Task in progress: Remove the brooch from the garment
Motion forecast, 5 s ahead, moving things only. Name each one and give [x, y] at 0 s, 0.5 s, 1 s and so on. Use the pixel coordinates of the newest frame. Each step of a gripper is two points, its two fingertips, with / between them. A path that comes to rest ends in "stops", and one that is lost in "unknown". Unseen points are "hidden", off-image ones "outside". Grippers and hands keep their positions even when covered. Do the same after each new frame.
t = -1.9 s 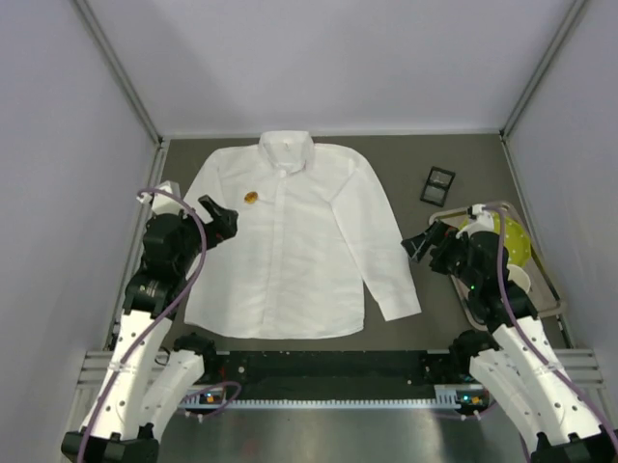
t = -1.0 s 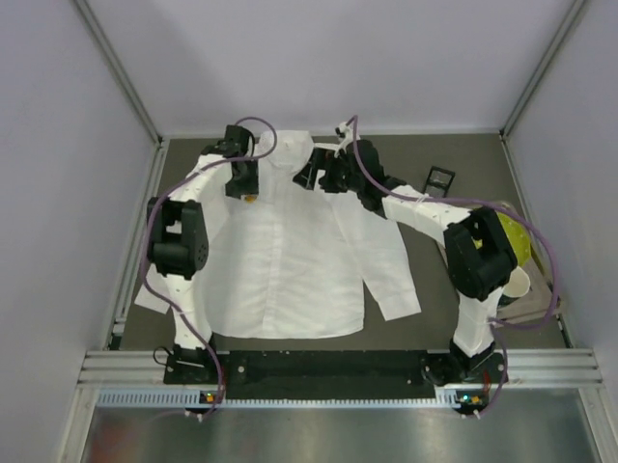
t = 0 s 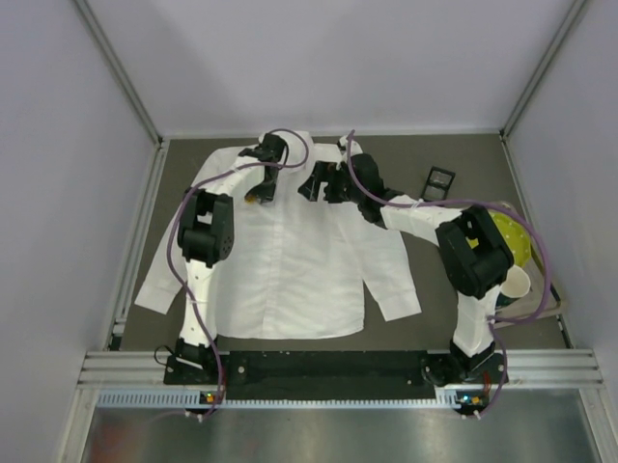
robot's left gripper: [247, 198]/[259, 201] [248, 199]/[255, 200] [250, 198]/[253, 198] [250, 197]/[252, 197] [250, 196]/[251, 196] [254, 193]/[254, 193] [248, 199]/[248, 199] [250, 200]/[250, 200] [249, 202]/[255, 199] [237, 189]/[246, 183] [242, 192]/[248, 188]
robot's right gripper: [299, 190]/[323, 189] [296, 197]/[318, 198] [286, 201]/[307, 200] [284, 199]/[305, 198] [280, 195]/[297, 194] [277, 193]/[290, 194] [268, 193]/[275, 194] [258, 194]/[265, 195] [259, 202]/[264, 203] stops

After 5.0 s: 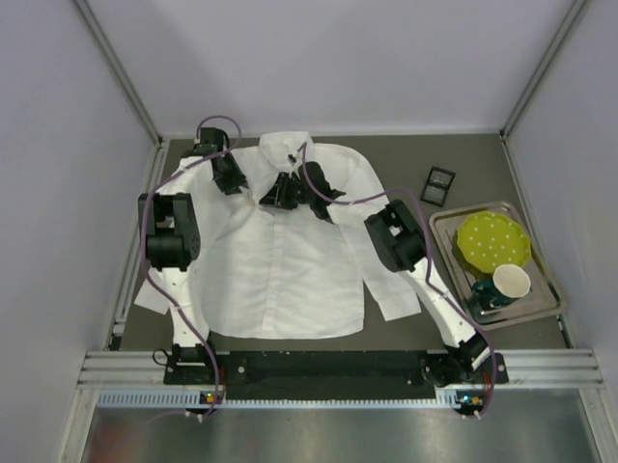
robot's right gripper: [260, 203]/[263, 204] [260, 203]/[263, 204] [255, 197]/[260, 198] [252, 194]/[255, 195] [252, 195]/[255, 196] [253, 201]/[255, 202] stops

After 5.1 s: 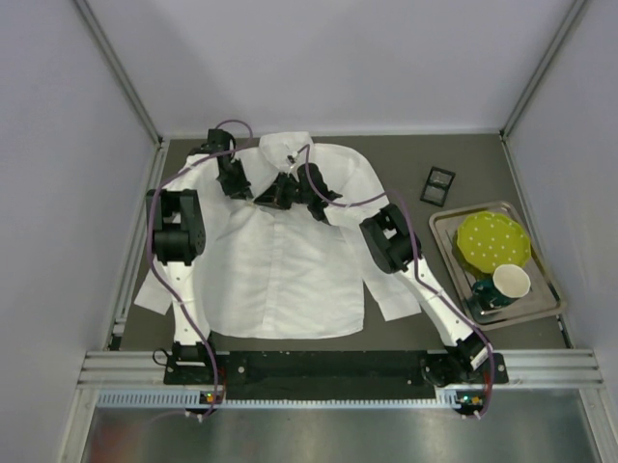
robot's right gripper: [254, 202]/[255, 202] [254, 202]/[255, 202] [254, 202]/[255, 202] [255, 201]/[256, 202] [254, 201]/[254, 202] [252, 202]/[253, 202] [254, 202]/[255, 203] [254, 203]/[256, 204] [252, 189]/[255, 189] [247, 182]/[249, 182] [250, 192]/[252, 193]

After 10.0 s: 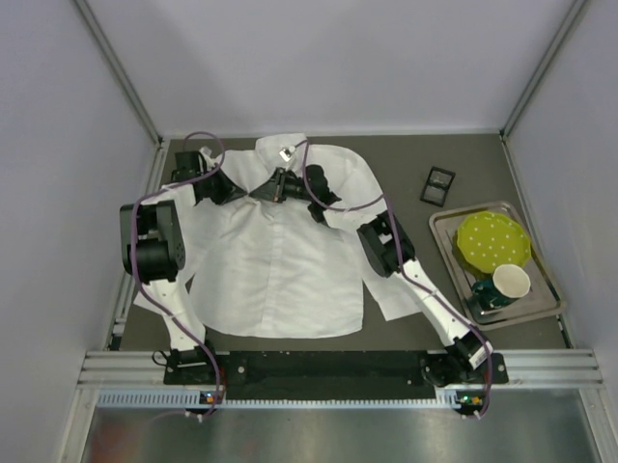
round gold brooch: [247, 196] [248, 197] [247, 198] [247, 199] [245, 199] [243, 198] [233, 196] [225, 201] [231, 193] [213, 188] [196, 182]
robot's left gripper: [247, 193]/[247, 193] [246, 194]/[246, 194] [243, 194]/[243, 194] [243, 195]/[243, 195] [240, 197]/[240, 197] [238, 198]/[238, 198] [227, 191]/[227, 191] [219, 196]/[219, 196] [226, 188]/[226, 188] [204, 185]/[204, 185] [192, 181]/[192, 181]
robot's right gripper: [248, 196]/[248, 196] [250, 197]/[250, 198] [247, 193]/[250, 193] [241, 178]/[242, 178] [245, 193]/[247, 193] [245, 197]/[252, 198] [253, 184]/[265, 186] [278, 185]/[292, 186] [308, 169]/[323, 172] [328, 171]/[344, 176] [346, 156]/[360, 164]

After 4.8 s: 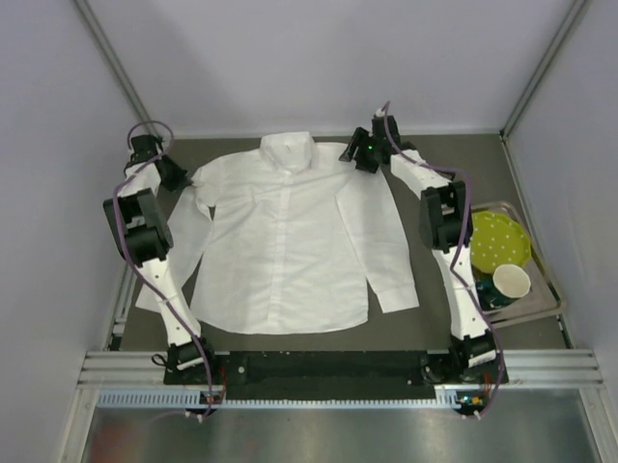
round gold brooch: [194, 184] [200, 178] [250, 150] [307, 221] [323, 228] [326, 227] [325, 227] [326, 227] [326, 227] [326, 227] [321, 225]
robot's left gripper: [191, 183]/[191, 183] [197, 175]/[197, 175] [245, 145]/[245, 145] [304, 216]/[304, 216] [324, 225]/[324, 225] [321, 222]/[321, 222] stops
robot's right gripper: [342, 160]/[356, 167] [339, 159]/[354, 164] [341, 174]/[360, 175] [343, 257]/[355, 250] [339, 250]/[342, 242] [334, 243]/[336, 237] [327, 232]/[328, 228] [325, 230]/[326, 227] [324, 227]/[325, 226] [324, 227]/[324, 226] [319, 227]/[319, 227]

